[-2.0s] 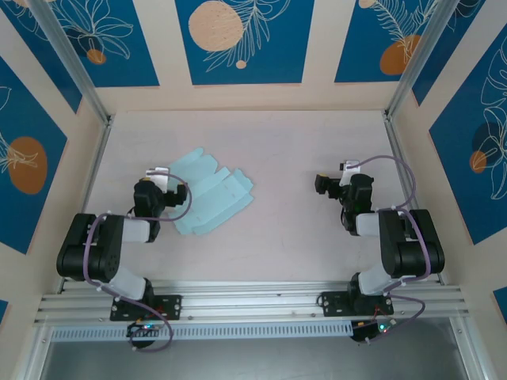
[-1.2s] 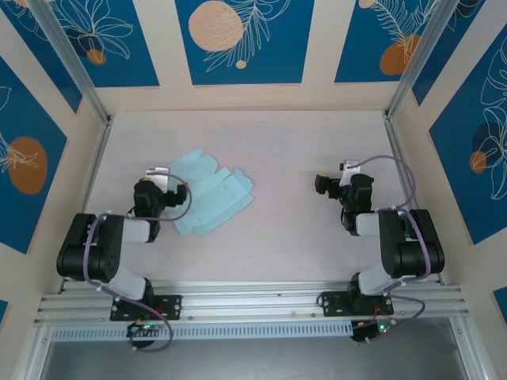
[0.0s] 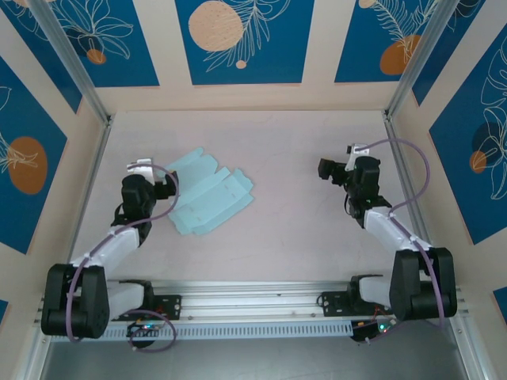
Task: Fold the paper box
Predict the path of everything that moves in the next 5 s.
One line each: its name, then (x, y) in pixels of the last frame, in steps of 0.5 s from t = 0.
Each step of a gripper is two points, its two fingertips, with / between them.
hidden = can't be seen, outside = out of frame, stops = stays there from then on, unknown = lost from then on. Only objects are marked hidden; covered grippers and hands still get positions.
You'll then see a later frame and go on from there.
light blue paper box: (206, 192) (206, 192) (210, 192) (215, 193) (221, 193) (226, 193) (225, 194) (221, 194) (218, 195) (224, 190) (228, 187)
robot's left gripper: (141, 175)/(170, 172) (155, 202)/(180, 192) (180, 218)/(198, 211) (202, 219)/(214, 215) (198, 224)/(210, 219) (209, 226)/(211, 225) (210, 215)/(210, 215) (208, 221)/(208, 221) (208, 221)/(208, 221) (191, 202)/(212, 197) (194, 156)/(213, 165)
robot's right gripper: (326, 160)/(353, 163) (298, 180)/(326, 183) (292, 190)/(320, 195) (264, 207)/(283, 213) (253, 205)/(270, 212) (251, 204)/(266, 211) (250, 203)/(262, 209) (246, 200)/(253, 205) (254, 199)/(255, 200) (261, 186)/(262, 186) (259, 166)/(259, 166)

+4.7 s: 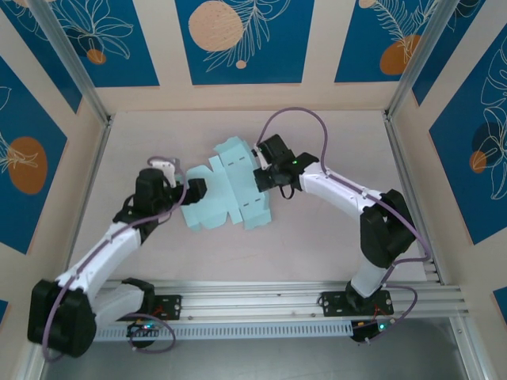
light blue paper box: (227, 188) (229, 186) (231, 185) (236, 191) (237, 195) (237, 190) (236, 187) (235, 188) (238, 183) (241, 178) (241, 177)
robot's left gripper: (180, 183)/(203, 182) (199, 147)/(215, 158) (209, 149)/(213, 154) (208, 160)/(208, 160) (202, 168)/(202, 168) (203, 165)/(203, 165) (201, 163)/(201, 163) (202, 163)/(202, 163) stops
robot's right gripper: (262, 178)/(262, 178) (256, 165)/(257, 164) (256, 159)/(256, 159) (256, 159)/(257, 158) (274, 155)/(291, 147) (269, 141)/(278, 143) (255, 155)/(264, 158) (252, 153)/(263, 158) (250, 148)/(262, 153) (247, 132)/(261, 136) (255, 131)/(271, 132)

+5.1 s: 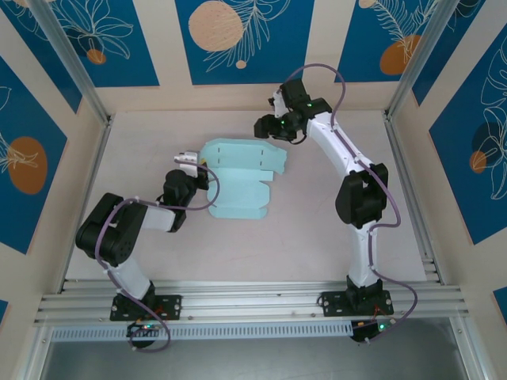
light blue paper box: (241, 177) (240, 178) (240, 180) (239, 184) (237, 183) (239, 184) (247, 189) (253, 190) (254, 189) stops
robot's left gripper: (204, 161)/(204, 161) (204, 161)/(204, 161) (204, 162)/(204, 162) (196, 142)/(215, 149) (218, 144)/(228, 156) (227, 154)/(230, 159) (237, 163)/(237, 163) stops
robot's right gripper: (257, 134)/(272, 136) (252, 146)/(266, 146) (262, 150)/(264, 150) (260, 156)/(260, 156) (253, 147)/(253, 147) (253, 150)/(254, 149) (260, 157)/(263, 157) (271, 164)/(283, 164) (277, 178)/(287, 181) (272, 169)/(282, 172) (272, 167)/(281, 170)

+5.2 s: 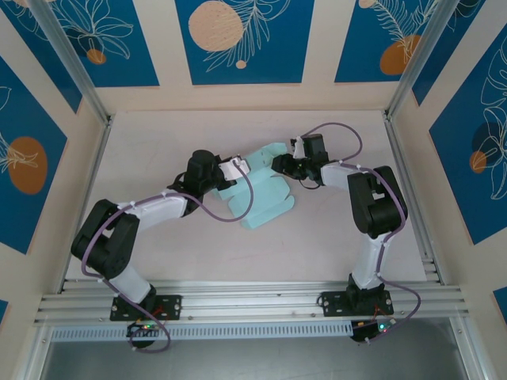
robot's left gripper: (236, 161)/(236, 161) (237, 160)/(237, 160) (241, 165)/(241, 165) (246, 169)/(246, 169) (250, 167)/(250, 167) (251, 168)/(251, 168) (251, 168)/(251, 168) (251, 169)/(251, 169) (251, 169)/(251, 169) (249, 169)/(249, 169) (246, 168)/(246, 168)
robot's right gripper: (272, 165)/(279, 168) (267, 165)/(272, 167) (268, 170)/(272, 172) (274, 177)/(279, 179) (292, 164)/(298, 166) (302, 136)/(306, 140) (282, 152)/(285, 156) (283, 163)/(287, 167) (279, 172)/(283, 175) (275, 171)/(280, 174) (271, 169)/(278, 170)

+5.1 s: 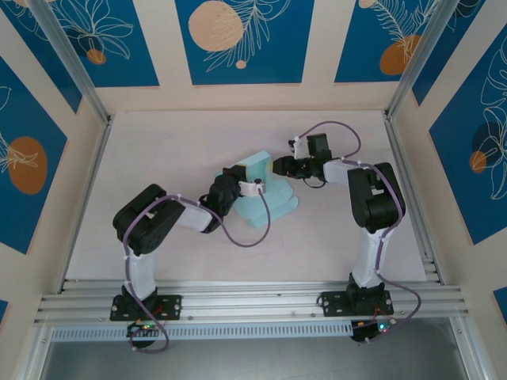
light blue paper box: (256, 189) (255, 188) (255, 187) (254, 189) (253, 192) (252, 195) (250, 197) (248, 197) (246, 198) (242, 199) (242, 199)
robot's left gripper: (246, 167)/(246, 167) (246, 166)/(246, 166) (246, 166)/(246, 166) (246, 164)/(246, 164) (235, 149)/(248, 164) (184, 159)/(214, 167) (188, 171)/(215, 175) (189, 177)/(215, 180) (194, 177)/(218, 179) (180, 186)/(205, 182) (201, 209)/(223, 205)
robot's right gripper: (270, 168)/(278, 169) (265, 168)/(272, 168) (263, 164)/(271, 164) (266, 165)/(268, 165) (267, 170)/(269, 169) (267, 173)/(269, 173) (265, 176)/(267, 176) (264, 177)/(266, 176) (264, 179)/(266, 179) (259, 179)/(260, 179) (260, 180)/(261, 179)

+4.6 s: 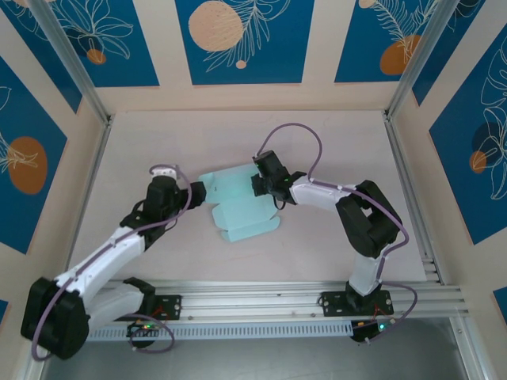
robot's left gripper: (178, 190)/(200, 186) (203, 210)/(225, 206) (167, 196)/(186, 189) (176, 196)/(192, 191) (191, 187)/(205, 185) (203, 186)/(215, 187) (212, 185)/(222, 187) (217, 189)/(226, 195) (220, 192)/(230, 200) (217, 185)/(227, 191) (211, 179)/(215, 180)

